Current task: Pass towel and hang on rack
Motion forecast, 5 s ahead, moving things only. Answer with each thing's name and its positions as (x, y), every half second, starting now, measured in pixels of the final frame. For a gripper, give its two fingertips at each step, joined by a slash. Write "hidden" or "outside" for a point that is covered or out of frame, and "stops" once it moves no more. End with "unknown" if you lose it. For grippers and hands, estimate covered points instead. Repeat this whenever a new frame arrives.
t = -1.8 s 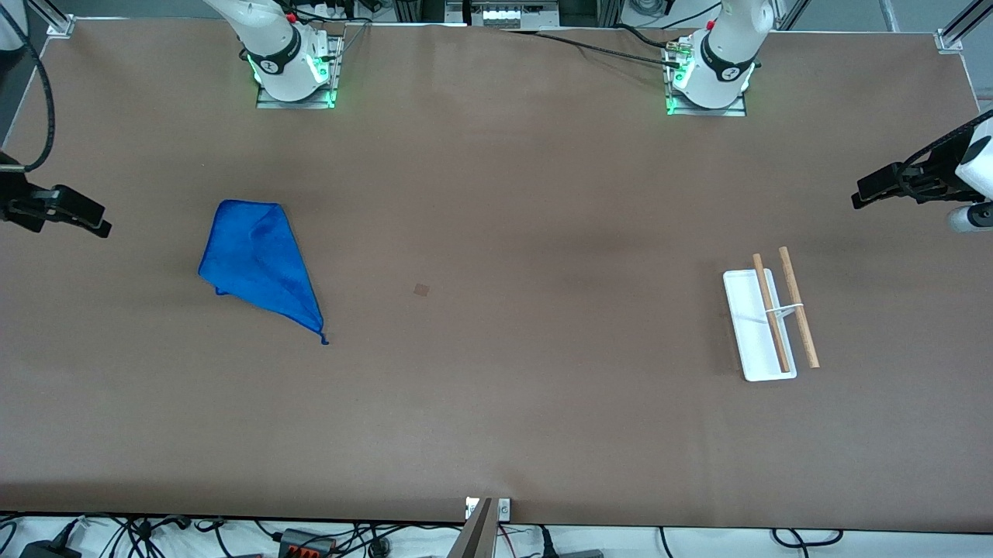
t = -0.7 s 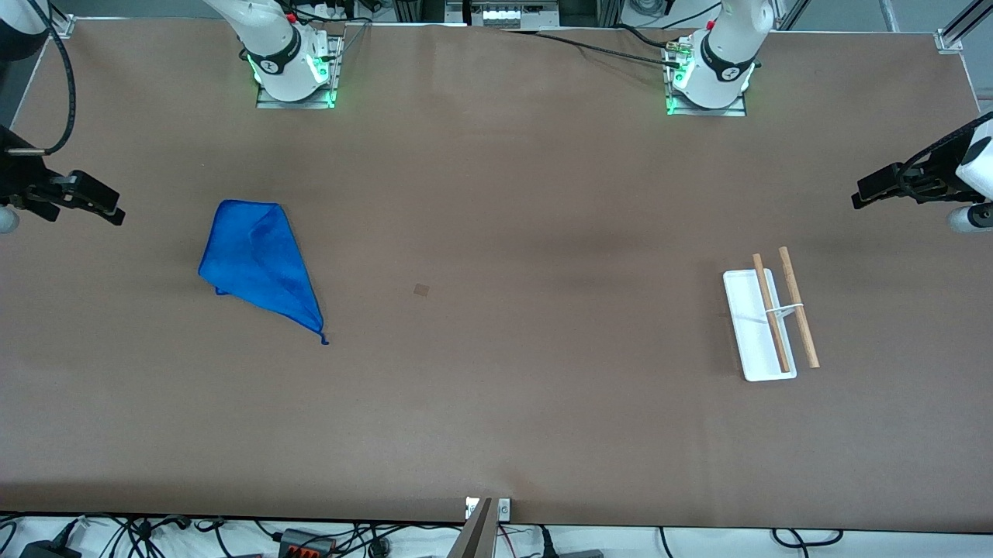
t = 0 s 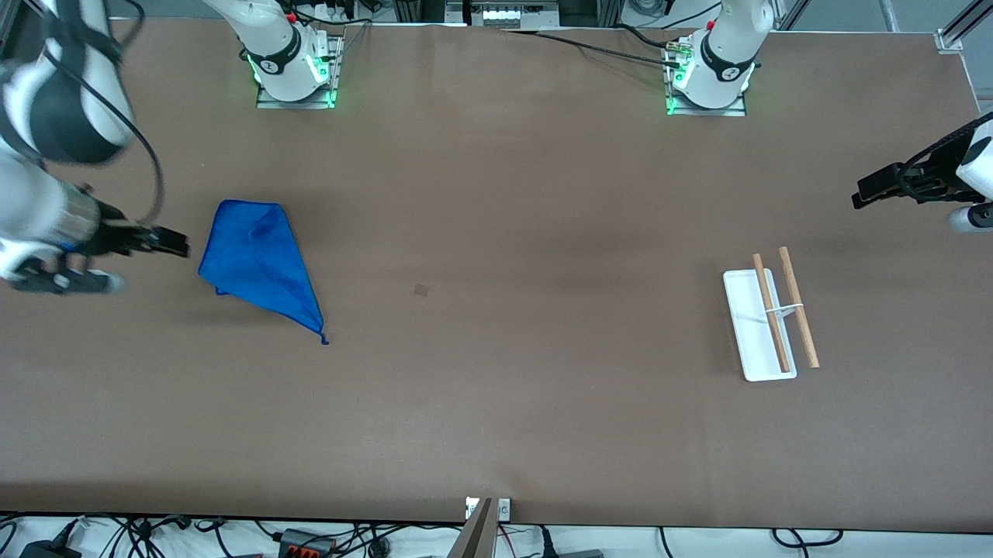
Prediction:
blue towel: (259, 263) (259, 263) (259, 263) (259, 263) (261, 265) (293, 296) (443, 328) (576, 267) (608, 260) (624, 255) (627, 252)
robot's left gripper: (856, 203)/(913, 198) (856, 203)/(913, 198) (856, 202)/(913, 198) (862, 205)/(918, 200) (858, 204)/(914, 199) (856, 203)/(913, 199) (855, 204)/(912, 199) (838, 208)/(893, 204) (811, 222)/(859, 233) (789, 251)/(819, 296) (720, 261)/(727, 309)
robot's right gripper: (130, 250)/(183, 252) (250, 301)/(295, 293) (289, 330)/(327, 318) (301, 332)/(327, 324) (314, 335)/(315, 334) (332, 331)/(332, 331) (451, 266)/(451, 266) (559, 227)/(559, 227) (623, 197)/(623, 197) (648, 179)/(649, 179) (653, 175)/(654, 175)

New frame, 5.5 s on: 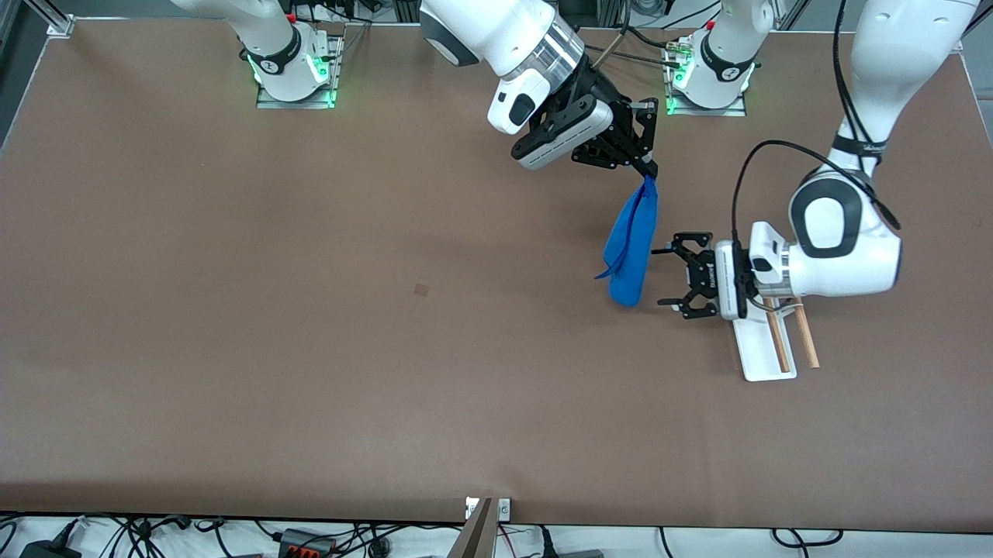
blue towel: (630, 248) (625, 247) (620, 246) (616, 245) (632, 260) (682, 291) (744, 301) (782, 303) (784, 304) (783, 304) (772, 305)
robot's left gripper: (653, 254)/(659, 300) (640, 252)/(645, 297) (623, 255)/(626, 298) (607, 271)/(607, 282) (630, 293)/(630, 294) (684, 303)/(684, 304) (778, 302)/(778, 304) (832, 301)/(833, 302) (823, 299)/(824, 301) (828, 291)/(842, 317) (846, 281)/(867, 323)
robot's right gripper: (653, 176)/(654, 175) (653, 176)/(654, 175) (653, 176)/(654, 176) (653, 176)/(654, 176) (650, 179)/(656, 176) (571, 227)/(616, 214) (389, 274)/(445, 273) (233, 282)/(292, 292) (120, 283)/(178, 298) (6, 263)/(74, 269) (25, 245)/(92, 250)

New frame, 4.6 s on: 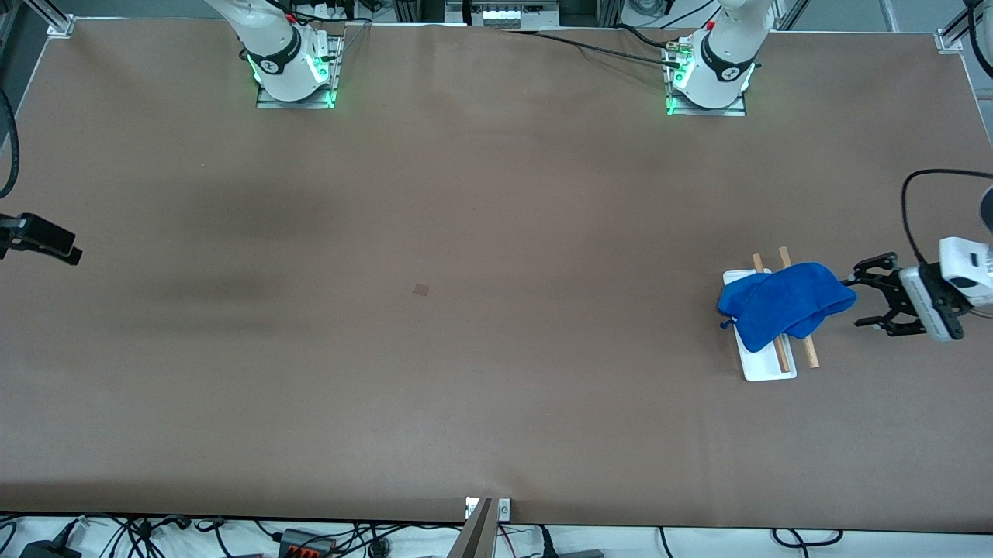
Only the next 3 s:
robot's left gripper: (838, 288)/(856, 322) (847, 281)/(868, 323) (881, 271)/(909, 310) (889, 241)/(935, 267) (875, 240)/(922, 266) (852, 228)/(913, 227) (859, 188)/(918, 187)
robot's right gripper: (7, 253)/(76, 259) (30, 243)/(96, 247) (34, 241)/(101, 244) (54, 230)/(118, 233) (65, 223)/(127, 225) stops

